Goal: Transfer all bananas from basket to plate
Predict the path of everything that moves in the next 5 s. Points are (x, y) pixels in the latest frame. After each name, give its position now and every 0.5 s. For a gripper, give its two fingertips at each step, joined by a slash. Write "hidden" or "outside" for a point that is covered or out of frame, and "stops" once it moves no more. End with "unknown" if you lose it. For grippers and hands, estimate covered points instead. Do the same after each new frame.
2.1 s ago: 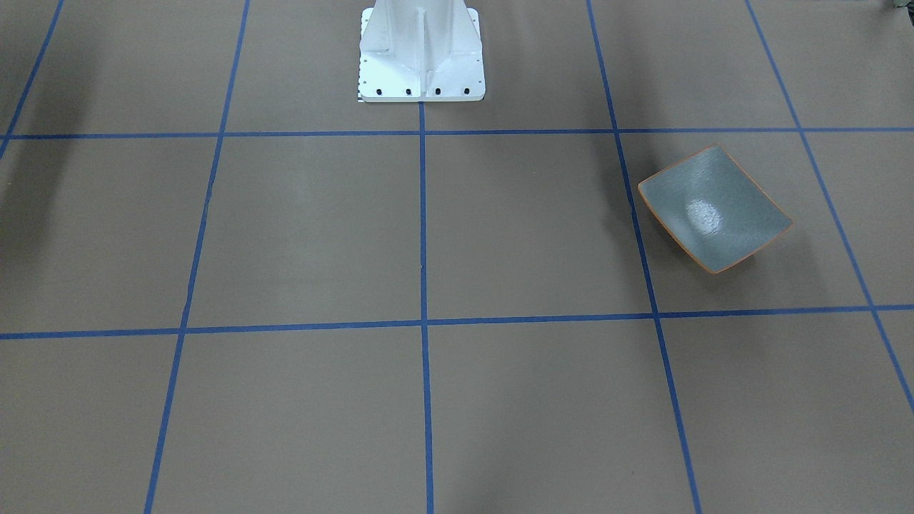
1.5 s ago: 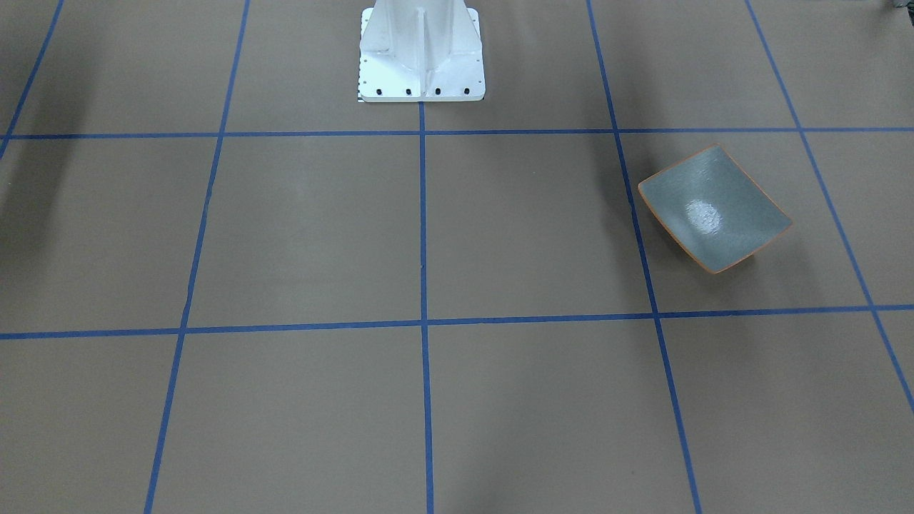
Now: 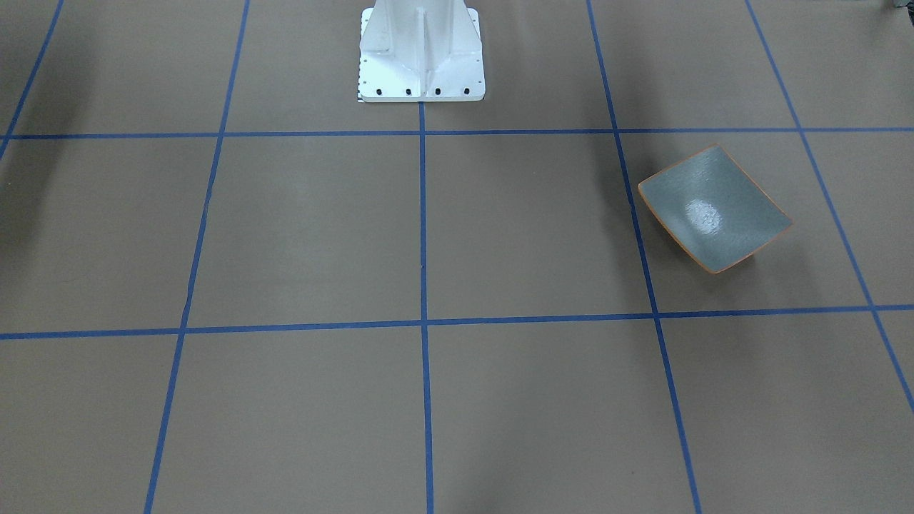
robot's left gripper: outside outside outside outside outside outside outside outside outside (872, 232)/(814, 203) (718, 230)/(669, 210)
robot's right gripper: outside outside outside outside outside outside outside outside outside outside (131, 239)/(98, 253)

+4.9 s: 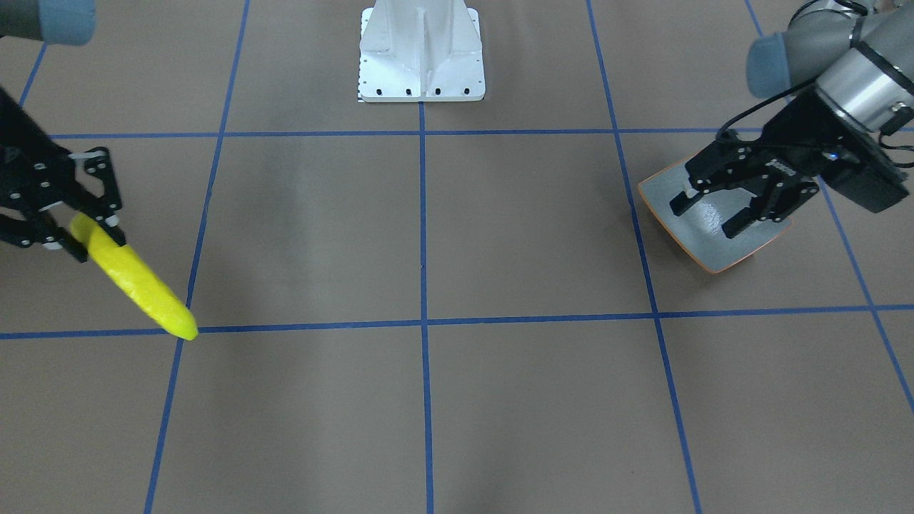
yellow banana: (133, 276) (254, 255) (322, 235) (385, 215) (428, 199) (442, 188) (448, 184) (452, 182) (483, 177) (518, 172) (574, 163)
robot's left gripper: (733, 231)/(683, 208) (615, 216)/(573, 210) (545, 198)/(507, 203) (512, 189)/(474, 199) (498, 189)/(462, 202) (492, 187)/(456, 200) (489, 184)/(452, 196) (472, 186)/(450, 191) (468, 184)/(451, 187) (495, 186)/(480, 189) (590, 164)/(578, 164)
robot's right gripper: (110, 244)/(77, 258) (278, 214)/(248, 226) (375, 190)/(349, 201) (402, 180)/(377, 189) (422, 166)/(398, 175) (435, 156)/(411, 165) (441, 150)/(418, 160) (448, 147)/(425, 157) (461, 138)/(429, 154) (455, 134)/(394, 165) (327, 211)/(257, 239)

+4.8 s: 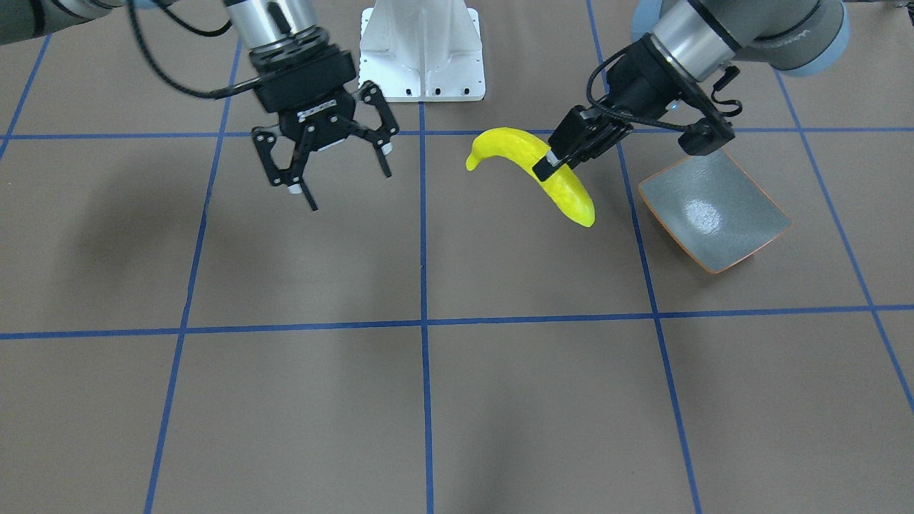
yellow banana: (540, 168) (628, 153) (682, 167) (733, 185) (737, 195) (725, 203) (710, 211) stops
robot's left gripper: (551, 176)/(537, 176) (644, 156)/(633, 157) (721, 172)/(710, 174) (749, 189)/(738, 191) (752, 200)/(742, 201) (755, 201)/(742, 202) (763, 195)/(738, 194) (757, 191)/(731, 185) stops
robot's right gripper: (385, 177)/(318, 207) (236, 247)/(163, 274) (107, 275)/(28, 307) (35, 285)/outside (32, 285)/outside (32, 286)/outside (31, 285)/outside outside outside outside outside

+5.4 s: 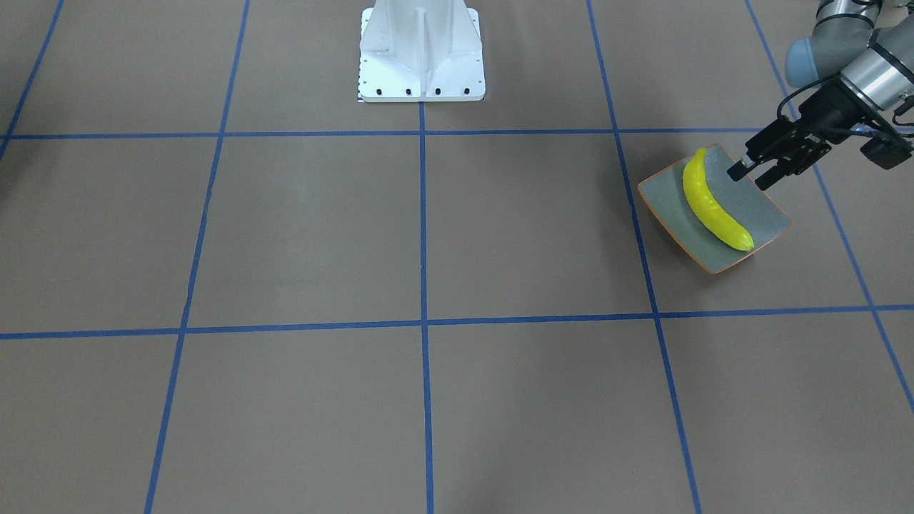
robot's left gripper: (759, 187)/(732, 177) (759, 187)/(733, 178) (759, 187)/(733, 178) (759, 188)/(733, 178) (762, 191)/(736, 182) (763, 191)/(736, 182) (763, 191)/(736, 182) (762, 191)/(736, 182) (754, 196)/(727, 186) (708, 212)/(677, 189) (620, 202)/(586, 168)

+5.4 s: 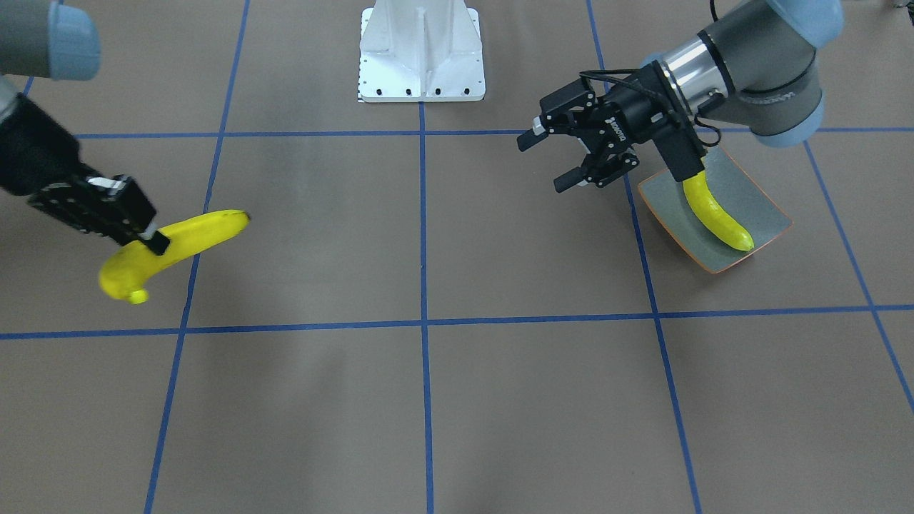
yellow banana: (167, 250) (269, 215) (352, 185) (399, 162) (446, 140) (464, 165) (548, 190) (614, 206) (654, 209) (694, 213) (702, 212)
robot's left gripper: (557, 186)/(522, 147) (492, 160)/(458, 116) (480, 154)/(445, 111) (471, 147)/(438, 105) (466, 144)/(440, 111) (464, 141)/(450, 123) (517, 164)/(503, 151) (625, 175)/(613, 169) (690, 175)/(679, 175) (701, 182)/(683, 181) (702, 172)/(677, 166)
robot's right gripper: (159, 249)/(139, 250) (318, 200)/(297, 204) (398, 160)/(378, 168) (441, 140)/(421, 149) (447, 133)/(427, 143) (456, 129)/(414, 151) (400, 171)/(348, 194) (261, 262)/(210, 267) (142, 290)/(84, 296) (66, 292)/(5, 299) outside

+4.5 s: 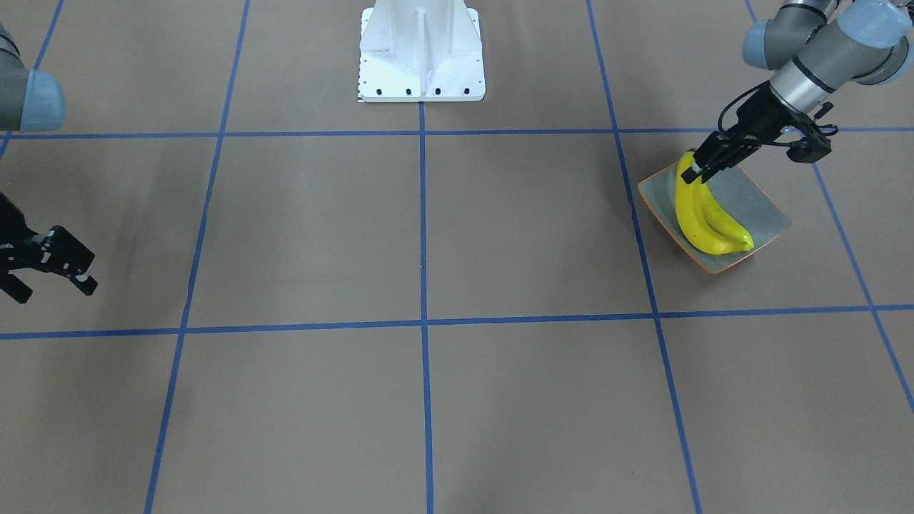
robot's left gripper: (702, 181)/(683, 181) (702, 171)/(676, 166) (697, 173)/(672, 165) (692, 175)/(667, 166) (690, 176)/(664, 165) (691, 176)/(665, 165) (691, 177)/(665, 166) (684, 181)/(658, 169) (672, 190)/(645, 178) (644, 198)/(616, 181) (592, 193)/(561, 165)
robot's right gripper: (62, 291)/outside outside outside outside outside outside outside outside outside (205, 301)/(181, 301) (386, 262)/(365, 261)

